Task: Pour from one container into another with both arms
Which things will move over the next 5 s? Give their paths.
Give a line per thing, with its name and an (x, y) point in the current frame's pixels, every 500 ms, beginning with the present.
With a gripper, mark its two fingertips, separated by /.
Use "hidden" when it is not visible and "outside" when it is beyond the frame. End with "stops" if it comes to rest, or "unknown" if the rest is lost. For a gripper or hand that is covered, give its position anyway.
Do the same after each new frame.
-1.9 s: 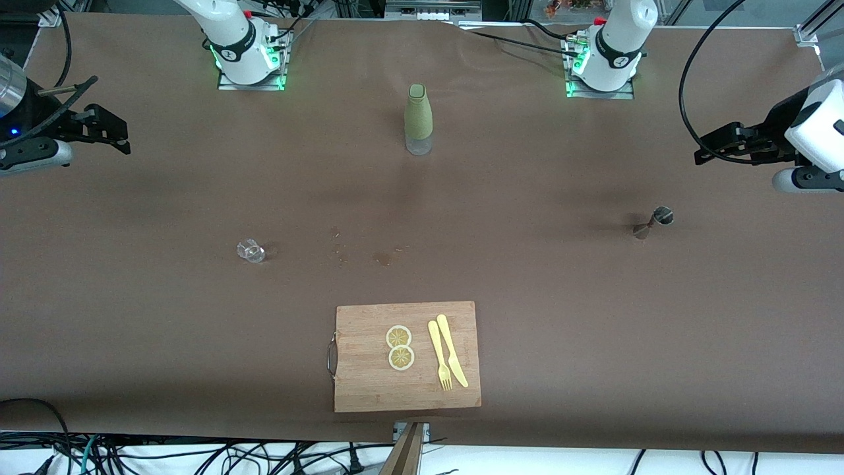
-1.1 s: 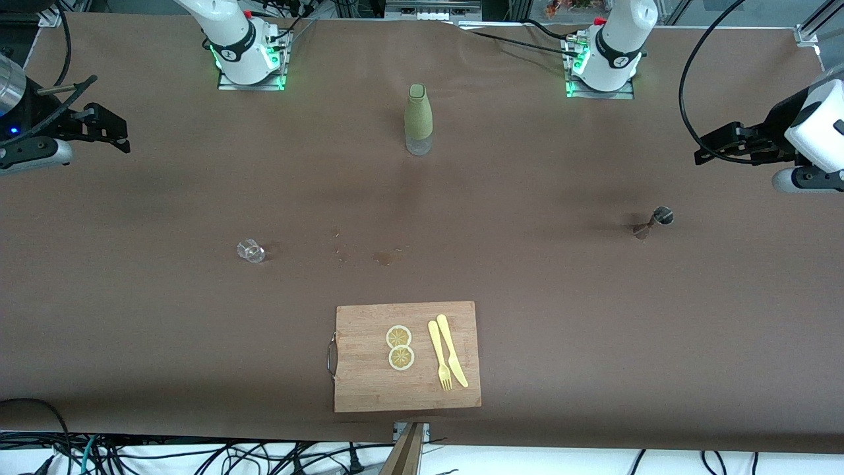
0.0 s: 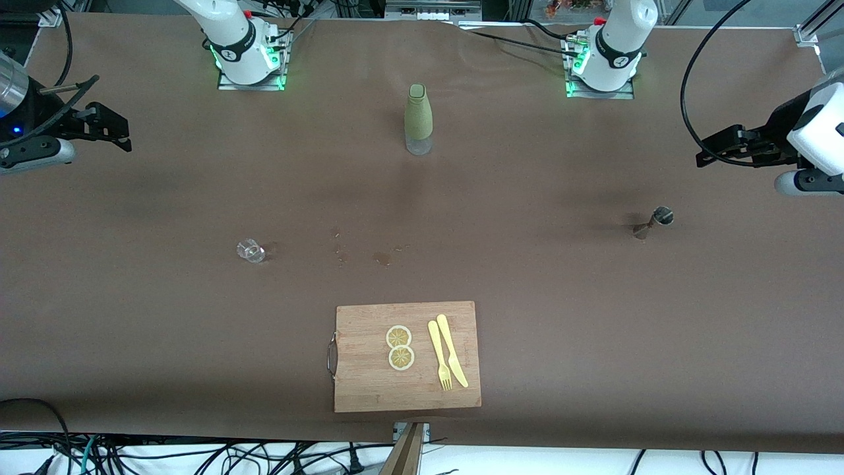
robot's left gripper: (698, 161)/(750, 161) (706, 169)/(758, 168) (739, 171)/(790, 179) (762, 178)/(804, 193) (767, 174)/(795, 201) (760, 176)/(764, 213) (739, 182)/(734, 220) (723, 184)/(717, 222) (699, 185)/(694, 220) (676, 194)/(680, 226) (663, 198)/(668, 231)
robot's right gripper: (70, 159)/(126, 148) (71, 159)/(126, 148) (71, 159)/(126, 148) (72, 159)/(127, 148) (86, 158)/(138, 145) (99, 161)/(147, 138) (112, 189)/(150, 152) (147, 218)/(168, 175) (169, 248)/(178, 207) (186, 258)/(191, 220) (207, 262)/(212, 226)

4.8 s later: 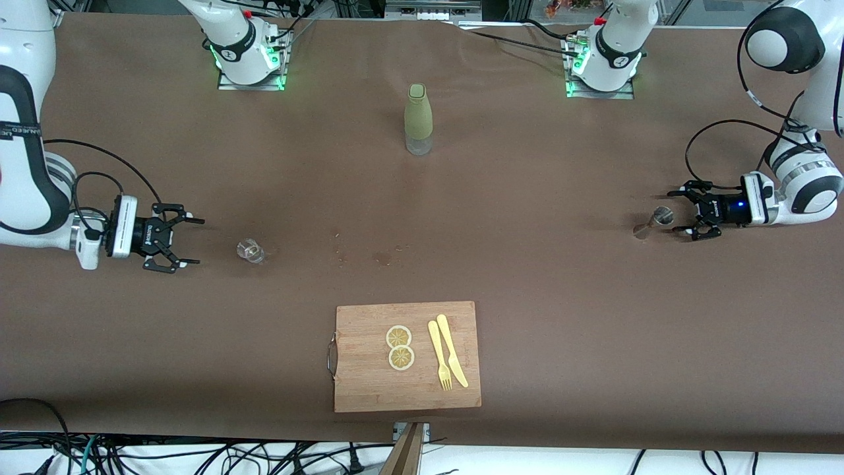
metal jigger: (654, 222) (654, 222) (654, 222) (654, 222) (652, 222) (643, 223) (628, 227) (587, 239) (528, 241) (473, 236) (424, 230)
robot's left gripper: (667, 196)/(672, 229) (655, 202)/(660, 234) (647, 205)/(651, 238) (646, 206)/(650, 237) (642, 211)/(645, 233) (642, 219)/(643, 226) (619, 225)/(619, 233) (578, 240)/(578, 247) (521, 242)/(521, 250) (460, 239)/(460, 247) (417, 230)/(417, 237)
robot's right gripper: (199, 261)/(204, 224) (218, 265)/(223, 229) (234, 265)/(238, 231) (242, 265)/(246, 233) (249, 267)/(254, 236) (259, 266)/(263, 235) (265, 264)/(269, 235) (267, 260)/(270, 238) (269, 259)/(271, 240) (270, 256)/(271, 243) (270, 255)/(271, 248)

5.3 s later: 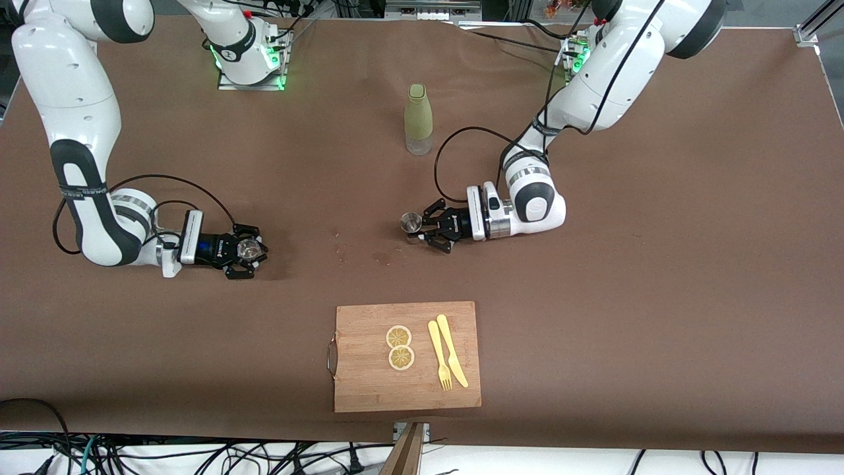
small clear glass: (248, 249) (270, 243) (305, 240) (326, 241) (344, 235) (342, 237) (351, 231) (352, 226) (347, 225) (342, 230) (355, 229)
metal jigger: (411, 227) (397, 227) (382, 224) (376, 226) stops
robot's left gripper: (405, 228)/(406, 236) (392, 228)/(393, 235) (378, 226)/(379, 233) (372, 227)/(373, 235) stops
robot's right gripper: (272, 256)/(273, 250) (295, 250)/(295, 242) (328, 247)/(328, 239) (347, 249)/(347, 241) (362, 245)/(362, 237) (356, 249)/(357, 241) (365, 242)/(365, 234) (359, 239)/(359, 231) (356, 237)/(355, 230) (349, 242)/(348, 234) (359, 242)/(359, 234)

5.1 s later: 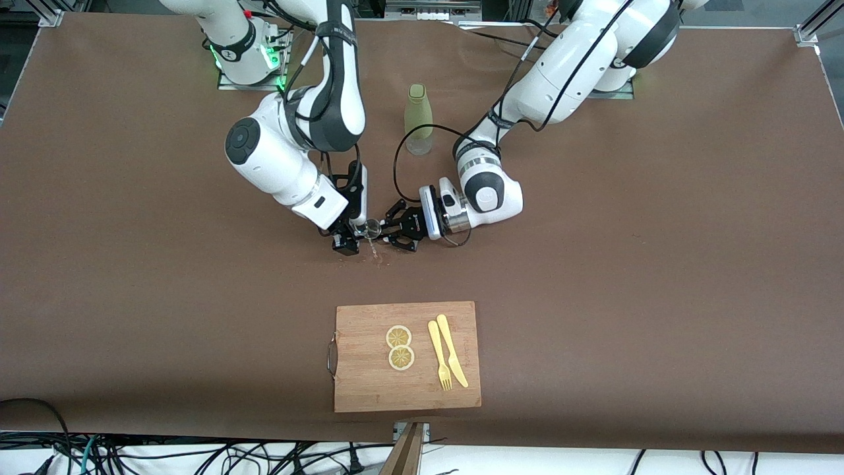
small clear glass: (359, 228) (363, 230) (369, 234) (369, 234) (369, 232) (367, 225) (363, 219) (325, 235) (279, 244) (251, 239) (241, 238)
metal jigger: (373, 231) (374, 234) (376, 237) (376, 237) (378, 237) (391, 235) (407, 233) (471, 228) (563, 227) (620, 211) (640, 210)
robot's left gripper: (370, 232)/(371, 239) (370, 232)/(372, 240) (374, 237)/(376, 245) (374, 237)/(376, 245) (374, 237)/(376, 245) (376, 234)/(378, 242) (405, 233)/(406, 241) (463, 230)/(464, 238) (556, 227)/(556, 234) (611, 212)/(612, 219) (634, 209)/(635, 216)
robot's right gripper: (362, 240)/(362, 232) (362, 238)/(362, 230) (366, 233)/(366, 225) (365, 233)/(366, 225) (365, 234)/(365, 226) (369, 230)/(370, 222) (377, 227)/(377, 218) (347, 241)/(347, 232) (304, 250)/(303, 241) (276, 242)/(275, 235) (262, 241)/(261, 234)

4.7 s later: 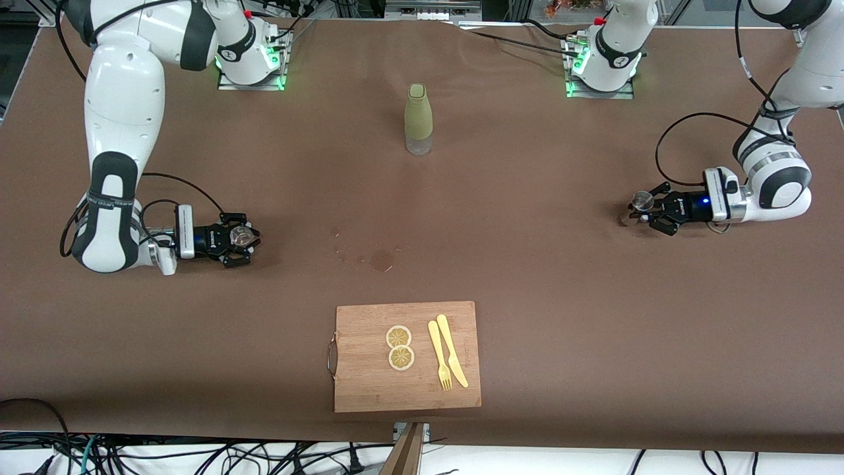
small clear glass: (241, 237) (240, 239) (236, 242) (232, 245) stops
robot's left gripper: (627, 208)/(628, 216) (633, 212)/(634, 219) (639, 215)/(641, 230) (675, 213)/(673, 246) (718, 219)/(722, 251) (743, 219)/(758, 242) (743, 216)/(774, 230) (730, 190)/(774, 195) (725, 151)/(776, 149) (732, 140)/(785, 137) (719, 148)/(772, 145)
robot's right gripper: (265, 240)/(264, 233) (262, 242)/(261, 235) (261, 244)/(260, 231) (256, 248)/(255, 232) (248, 255)/(246, 235) (245, 261)/(242, 230) (225, 273)/(223, 240) (211, 266)/(208, 234) (214, 265)/(210, 233) (213, 269)/(210, 238) (221, 253)/(220, 245)

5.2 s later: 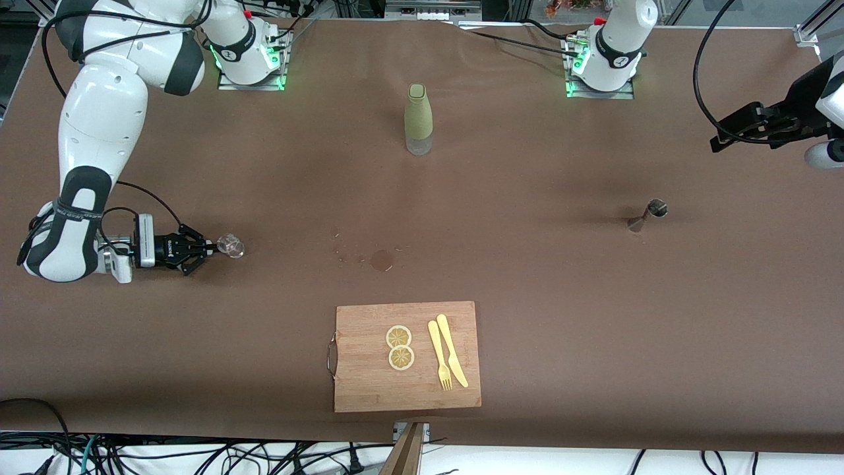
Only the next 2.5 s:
robot's right gripper: (222, 248)/(222, 247) (226, 240)/(226, 239) (227, 248)/(225, 233) (203, 262)/(199, 229) (142, 248)/(139, 207) (105, 209)/(118, 163)

